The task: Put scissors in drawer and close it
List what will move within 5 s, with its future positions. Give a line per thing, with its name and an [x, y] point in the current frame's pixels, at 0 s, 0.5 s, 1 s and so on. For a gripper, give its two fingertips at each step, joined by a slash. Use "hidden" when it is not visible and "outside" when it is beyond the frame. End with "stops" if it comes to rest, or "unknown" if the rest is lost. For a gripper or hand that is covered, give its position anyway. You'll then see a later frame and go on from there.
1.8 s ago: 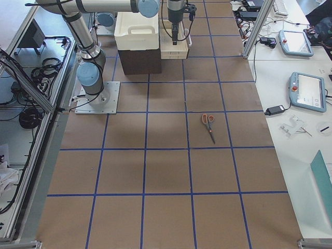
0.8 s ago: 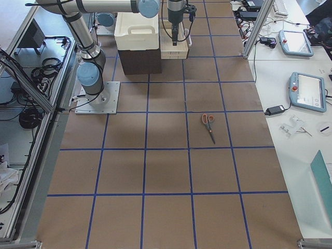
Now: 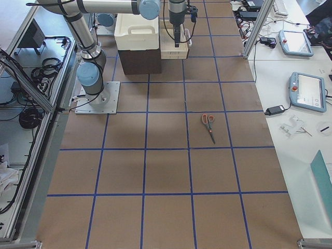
left gripper: [177, 47]/[177, 42] [190, 64]/[184, 57] [201, 81]/[190, 72] [207, 96]/[193, 90] [213, 111]/[196, 109] [217, 120]/[200, 119] [219, 124]/[202, 124] [218, 125]/[203, 126] [217, 126]/[203, 128] [215, 127]/[203, 129] [214, 128]/[206, 130]

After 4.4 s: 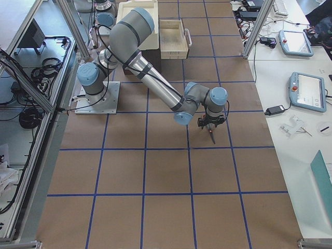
orange-handled scissors: [209, 127] [209, 127] [210, 126] [209, 111] [208, 93] [200, 64] [190, 50] [180, 37] [177, 36] [175, 37] [173, 39]
left gripper: [216, 127]/[203, 129] [214, 128]/[206, 130] [212, 128]/[208, 129] [211, 112]/[207, 113] [209, 94]/[205, 95] [202, 64]/[198, 65] [192, 51]/[188, 51] [182, 37]/[178, 38] [179, 36]/[175, 37] [177, 38]/[173, 38] [175, 41]/[171, 41]

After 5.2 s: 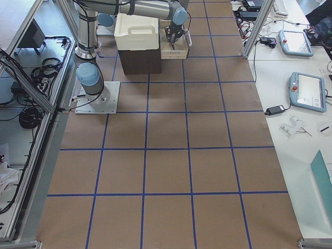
left gripper: [174, 42]/[170, 42] [182, 42]/[176, 40] [191, 43]/[183, 37] [197, 43]/[188, 36] [196, 45]/[190, 37] [195, 46]/[192, 39] [193, 47]/[193, 40] [189, 46]/[189, 40] [188, 46]/[187, 40] stops
right gripper: outside outside outside outside outside outside [202, 36]/[202, 33] [196, 38]/[196, 36] [194, 38]/[194, 35] [191, 37]/[191, 34] [188, 37]/[188, 34]

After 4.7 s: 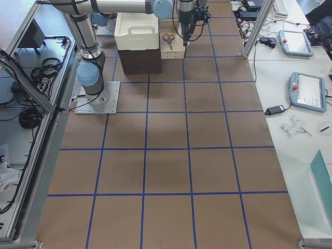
orange-handled scissors: [169, 40] [167, 40] [165, 40] [162, 40] [160, 40] [158, 40] hidden hidden hidden hidden hidden
wooden drawer with white handle: [172, 39] [169, 39] [167, 39] [164, 39] [162, 39] [159, 39] [157, 39] [155, 39] [154, 39] [152, 39] [151, 39]
right gripper: [190, 37]/[190, 34] [187, 37]/[187, 34] [185, 36]/[185, 34] [183, 36]/[183, 34] [180, 36]/[180, 33] [178, 36]/[178, 33] [176, 35]/[176, 32] [174, 34]/[174, 32] [172, 34]/[172, 32] [170, 34]/[170, 32] [169, 34]/[169, 32]

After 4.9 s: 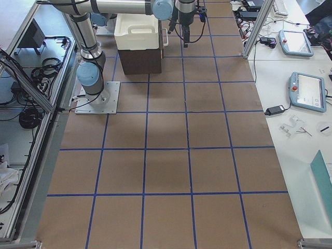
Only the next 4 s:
right gripper: [169, 34]/[169, 32] [168, 34]/[168, 32] [167, 34]/[167, 32] [170, 30]/[170, 27] [176, 21]/[176, 19] outside outside outside outside

